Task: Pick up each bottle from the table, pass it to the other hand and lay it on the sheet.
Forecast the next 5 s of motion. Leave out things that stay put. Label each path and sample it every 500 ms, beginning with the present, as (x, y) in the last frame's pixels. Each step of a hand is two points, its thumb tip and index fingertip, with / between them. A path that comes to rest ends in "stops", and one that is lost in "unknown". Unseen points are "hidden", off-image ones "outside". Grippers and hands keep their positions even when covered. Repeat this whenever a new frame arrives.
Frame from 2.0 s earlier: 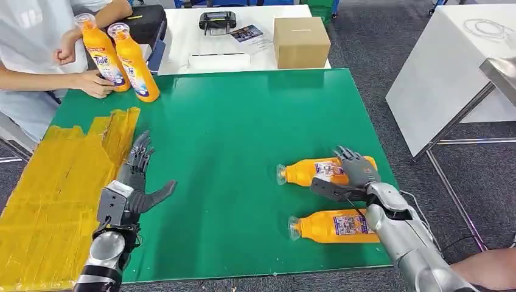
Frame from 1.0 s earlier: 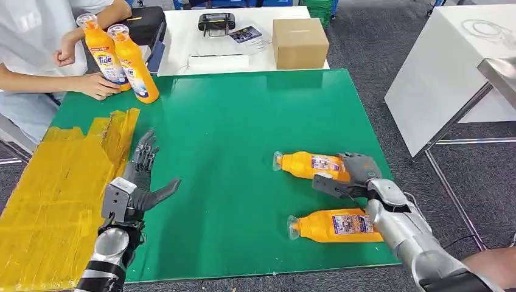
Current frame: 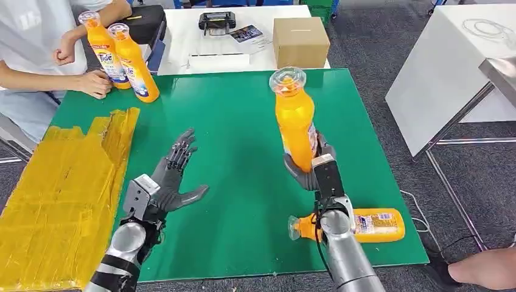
orange detergent bottle: (297, 125) (234, 144) (213, 153) (202, 156) (199, 155) (184, 153) (161, 150) (140, 154) (116, 167) (80, 177) (70, 183)
left robot hand: (207, 187)/(192, 130) (217, 186)/(206, 127) (219, 182)/(207, 126) (219, 178)/(205, 128) (216, 175)/(200, 134) (203, 170)/(175, 136) (182, 164)/(136, 135) (160, 168)/(118, 139) (130, 185)/(116, 150) (98, 194)/(92, 157) (89, 198)/(87, 163)
right robot hand: (286, 156)/(314, 131) (238, 177)/(255, 145) (221, 188)/(236, 153) (212, 192)/(226, 157) (209, 191)/(225, 158) (211, 192)/(231, 153) (217, 194)/(242, 143) (227, 194)/(253, 138) (241, 194)/(272, 137) (252, 194)/(285, 138) (256, 194)/(289, 137)

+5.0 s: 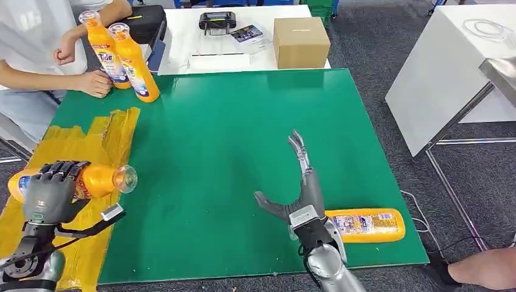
orange detergent bottle: (70, 183) (81, 186) (102, 190) (103, 198) (91, 206) (90, 203) (89, 201) (87, 201) (87, 201) (86, 203) (70, 199)
left robot hand: (89, 198)/(87, 163) (97, 202)/(99, 168) (113, 207)/(119, 172) (113, 214)/(121, 181) (102, 222)/(109, 188) (99, 221)/(105, 184) (96, 220)/(102, 181) (114, 215)/(98, 174) (121, 204)/(86, 166) (133, 202)/(93, 159) (142, 202)/(101, 155)
right robot hand: (256, 194)/(289, 137) (259, 198)/(291, 143) (268, 210)/(301, 153) (265, 207)/(297, 151) (258, 198)/(289, 140) (256, 196)/(287, 139) (255, 195)/(286, 138) (257, 204)/(287, 146) (266, 214)/(296, 157) (270, 222)/(292, 167) (275, 230)/(287, 176)
human hand on the left: (106, 73)/(113, 82) (106, 72)/(114, 82) (105, 73)/(112, 83) (105, 72)/(112, 83) (105, 72)/(112, 83) (106, 73)/(112, 83) (106, 74)/(113, 84) (106, 73)/(112, 83) (95, 75)/(100, 83) (76, 142)/(73, 151) (51, 198)/(41, 212)
human hand on the right: (54, 54)/(59, 64) (55, 53)/(60, 63) (52, 53)/(56, 63) (39, 46)/(43, 57) (33, 42)/(35, 55) (52, 49)/(57, 62) (72, 57)/(79, 69) (76, 57)/(83, 70) stops

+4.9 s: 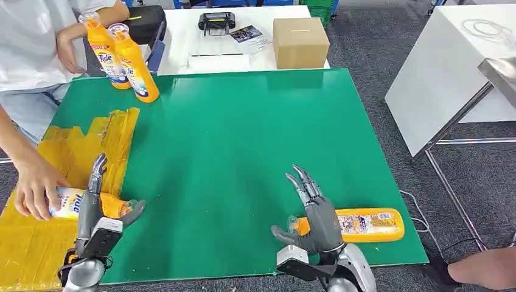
orange detergent bottle: (85, 205) (10, 177) (69, 80) (103, 78) (102, 78) (102, 78) (102, 79) (105, 78) (103, 78) stops
orange detergent bottle: (350, 226) (350, 226) (350, 226) (350, 226) (350, 223) (345, 219) (331, 207) (331, 198) (327, 194) (300, 164) (275, 149)
left robot hand: (143, 202)/(103, 155) (137, 202)/(94, 155) (132, 205)/(88, 156) (130, 203)/(84, 156) (132, 198)/(86, 149) (137, 192)/(94, 142) (143, 188)/(102, 137) (147, 186)/(106, 135) (153, 192)/(118, 140) (177, 196)/(153, 143) (190, 186)/(171, 135)
right robot hand: (272, 228)/(286, 174) (285, 235)/(288, 183) (316, 248)/(309, 199) (343, 253)/(335, 203) (364, 243)/(365, 194) (359, 231)/(364, 188) (343, 219)/(340, 177) (345, 215)/(339, 182) (339, 213)/(337, 180) (307, 191)/(315, 155) (277, 181)/(293, 143)
human hand on the left: (60, 207)/(48, 219) (16, 162)/(10, 182) (74, 93)/(92, 107) (100, 89)/(119, 105) (100, 93)/(119, 109) (100, 95)/(118, 111) (101, 97)/(116, 115) (106, 103)/(113, 115) (105, 100)/(115, 113) (103, 94)/(116, 110) (102, 91)/(116, 106)

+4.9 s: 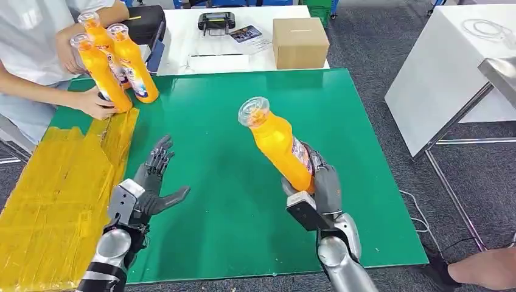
orange detergent bottle: (282, 148) (245, 149) (215, 149) (199, 148) (191, 149) (186, 150) (185, 150) (160, 145) (140, 145) (139, 163) (70, 173)
left robot hand: (189, 188)/(169, 136) (197, 179)/(179, 132) (205, 173)/(188, 129) (210, 173)/(199, 124) (210, 173)/(203, 121) (208, 171)/(205, 125) (207, 170)/(203, 130) (182, 162)/(157, 130) (161, 158)/(124, 130) (150, 182)/(147, 144) (92, 186)/(81, 150)
right robot hand: (284, 181)/(300, 143) (251, 182)/(264, 143) (226, 183)/(235, 143) (215, 184)/(221, 142) (207, 185)/(213, 144) (202, 186)/(208, 144) (199, 186)/(202, 141) (204, 188)/(222, 132) (224, 192)/(245, 126) (236, 194)/(268, 126) (248, 190)/(289, 127)
human hand on the left: (102, 91)/(116, 106) (102, 91)/(116, 106) (102, 91)/(116, 106) (102, 91)/(116, 106) (102, 91)/(116, 106) (102, 91)/(116, 106) (102, 91)/(116, 106) (102, 91)/(116, 106) (102, 91)/(115, 107) (100, 105)/(104, 114) (101, 103)/(105, 111)

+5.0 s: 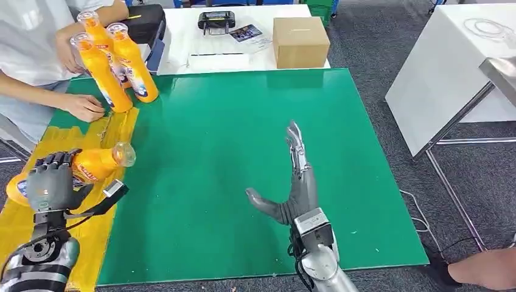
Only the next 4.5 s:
orange detergent bottle: (70, 173) (70, 185) (74, 186) (78, 186) (85, 183) (89, 181) (87, 183) (81, 152) (73, 114) (64, 76)
left robot hand: (92, 186)/(81, 150) (90, 196)/(87, 163) (89, 199)/(89, 163) (87, 202)/(91, 164) (85, 204)/(91, 164) (90, 207)/(95, 167) (98, 192)/(92, 152) (119, 194)/(107, 151) (144, 202)/(126, 155) (169, 211)/(146, 159)
right robot hand: (248, 190)/(289, 127) (249, 190)/(289, 127) (247, 191)/(285, 128) (245, 192)/(281, 128) (243, 192)/(277, 128) (243, 191)/(279, 128) (248, 196)/(285, 135) (255, 202)/(294, 143) (263, 207)/(304, 151) (270, 213)/(314, 160)
human hand on the left: (101, 103)/(105, 111) (100, 103)/(104, 111) (100, 104)/(104, 112) (101, 104)/(105, 112) (101, 105)/(105, 113) (101, 104)/(105, 112) (96, 101)/(101, 109) (90, 98)/(98, 106) (84, 94)/(95, 104) (78, 90)/(92, 102)

